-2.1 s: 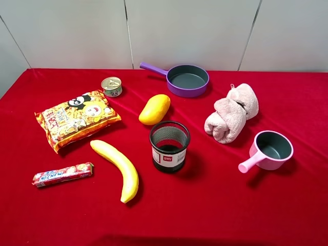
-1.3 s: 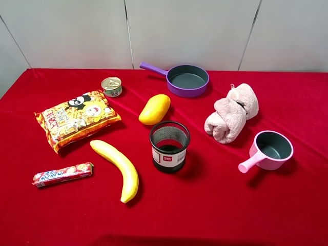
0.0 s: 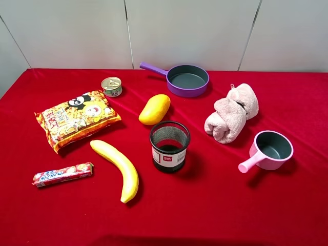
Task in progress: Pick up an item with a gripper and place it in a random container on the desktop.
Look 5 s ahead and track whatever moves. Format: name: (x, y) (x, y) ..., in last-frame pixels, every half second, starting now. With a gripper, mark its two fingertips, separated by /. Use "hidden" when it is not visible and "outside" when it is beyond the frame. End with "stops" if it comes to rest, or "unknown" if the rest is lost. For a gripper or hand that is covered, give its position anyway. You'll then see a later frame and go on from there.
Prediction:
black robot gripper: outside outside outside outside outside (258, 57)/(306, 42) (223, 58)/(269, 41) (192, 64)/(236, 52) (167, 71)/(210, 65) (150, 78)/(190, 71) (144, 89)/(181, 83)

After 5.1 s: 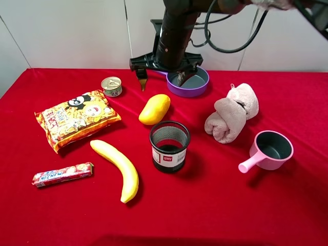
black robot gripper: (143, 91)/(179, 86) (141, 98)/(177, 96) (137, 100)/(173, 100) (137, 104)/(172, 106) (137, 108)/(171, 110) (137, 110)/(171, 111) (138, 112)/(171, 112) (138, 114)/(171, 114) (137, 114)/(169, 113) (136, 113)/(169, 112) (140, 113)/(166, 112)

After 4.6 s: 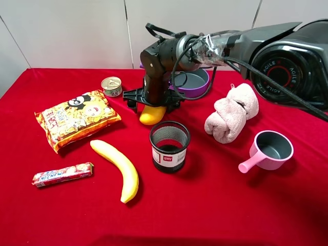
yellow mango: (155, 110) (153, 110) (154, 110) (155, 110) (155, 99) (165, 83) (176, 66) (182, 58) (187, 54) (187, 62) (187, 66)
black robot gripper: (136, 113)/(169, 112) (141, 113)/(165, 112) (143, 114)/(165, 111) (143, 114)/(165, 111) (143, 104)/(165, 101) (154, 89)/(173, 83) (167, 73)/(182, 63) (172, 64)/(186, 55) (177, 60)/(189, 52) (177, 67)/(189, 60) (177, 71)/(189, 64)

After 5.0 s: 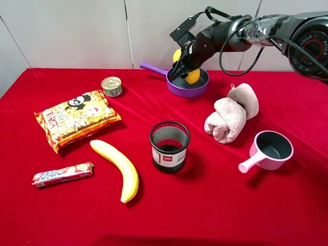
yellow mango: (187, 67) (187, 72) (188, 74) stops
black robot gripper: (177, 71)/(189, 64) (174, 75)/(193, 62) (175, 72)/(196, 57) (176, 70)/(201, 52) (198, 67)/(229, 50) (219, 64)/(258, 49) (247, 88)/(290, 74) (277, 126)/(324, 113) (320, 163)/(327, 158) (317, 184)/(327, 182) outside

